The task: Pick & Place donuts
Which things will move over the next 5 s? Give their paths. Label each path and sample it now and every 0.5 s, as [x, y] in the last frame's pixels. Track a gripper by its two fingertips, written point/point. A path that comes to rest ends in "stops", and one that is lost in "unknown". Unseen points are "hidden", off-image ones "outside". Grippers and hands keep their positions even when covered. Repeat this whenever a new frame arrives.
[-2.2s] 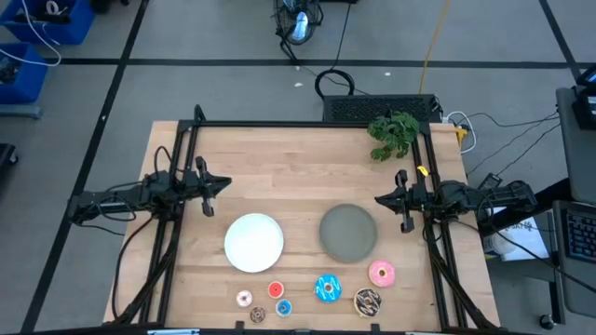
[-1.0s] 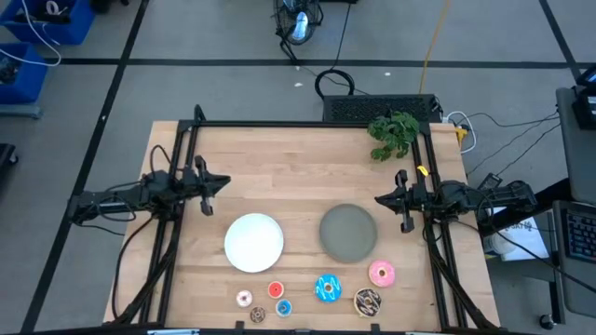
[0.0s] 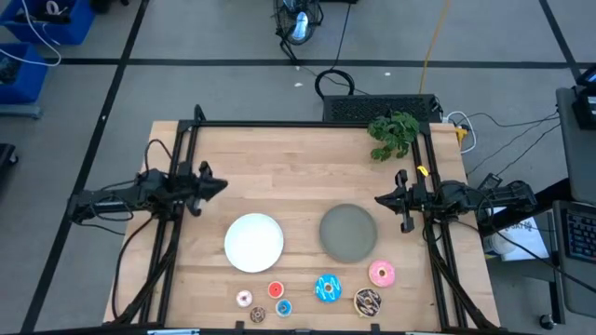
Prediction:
robot's left gripper: [229, 183]/[229, 184] [245, 208]/[244, 210] [250, 245]/[249, 247] [256, 279]/[254, 284] [252, 290]/[242, 311] [253, 291]/[242, 312] [252, 290]/[242, 311] [252, 289]/[242, 310] [251, 292]/[243, 308] [251, 289]/[247, 300] [247, 250]/[244, 265]

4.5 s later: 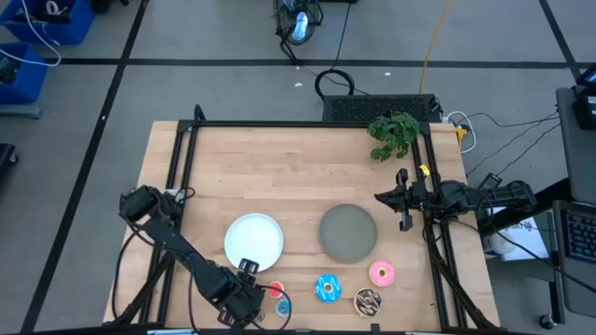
robot's left gripper: [251, 289]/[247, 300] [247, 250]/[244, 265] [260, 219]/[259, 233] [262, 224]/[259, 237] [263, 223]/[260, 235] [266, 220]/[261, 239] [268, 223]/[263, 245] [257, 254]/[252, 265] [254, 270]/[254, 270] [265, 284]/[265, 284] [261, 316]/[261, 316]

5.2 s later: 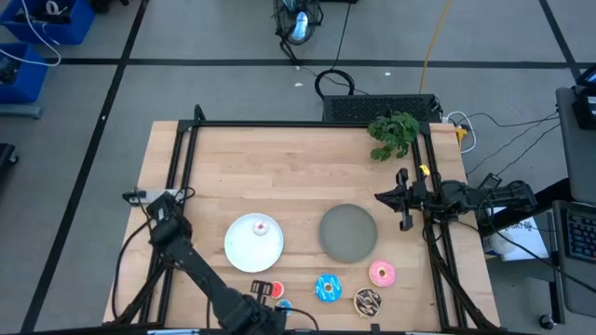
robot's left gripper: [261, 320]/[261, 320] [266, 316]/[266, 320] [265, 306]/[268, 326] [257, 299]/[261, 323] [259, 302]/[262, 325] [258, 304]/[261, 327] [257, 306]/[260, 324] [259, 304]/[261, 318] [251, 279]/[254, 294] [238, 250]/[241, 261] [236, 238]/[239, 249]

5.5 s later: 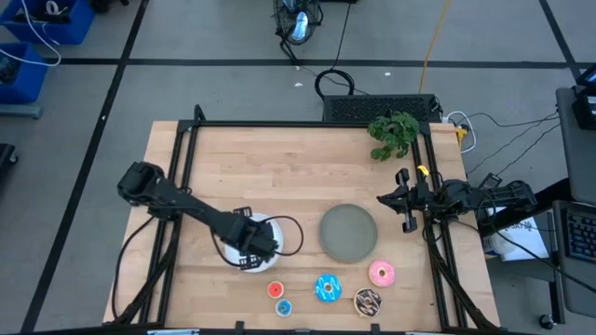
robot's left gripper: [250, 235]/[251, 245] [244, 239]/[246, 248] [243, 241]/[245, 250] [240, 240]/[242, 251] [242, 237]/[245, 255] [270, 258]/[273, 270] [286, 282]/[286, 283] [291, 281]/[291, 282] [281, 277]/[280, 287] [287, 278]/[280, 300] [279, 278]/[273, 300]

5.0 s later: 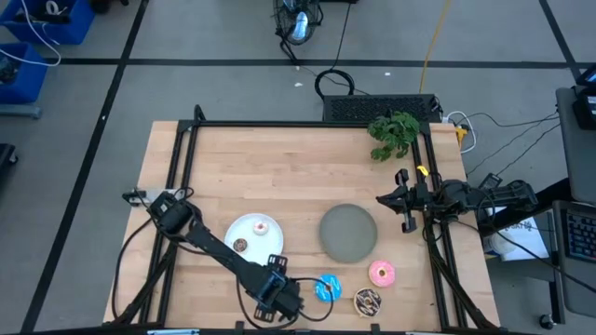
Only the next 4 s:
robot's left gripper: [279, 278]/[273, 300] [281, 279]/[275, 300] [282, 282]/[277, 299] [281, 285]/[278, 295] [280, 283]/[277, 296] [279, 280]/[276, 301] [277, 281]/[274, 297] [283, 281]/[281, 292] [263, 251]/[263, 265]

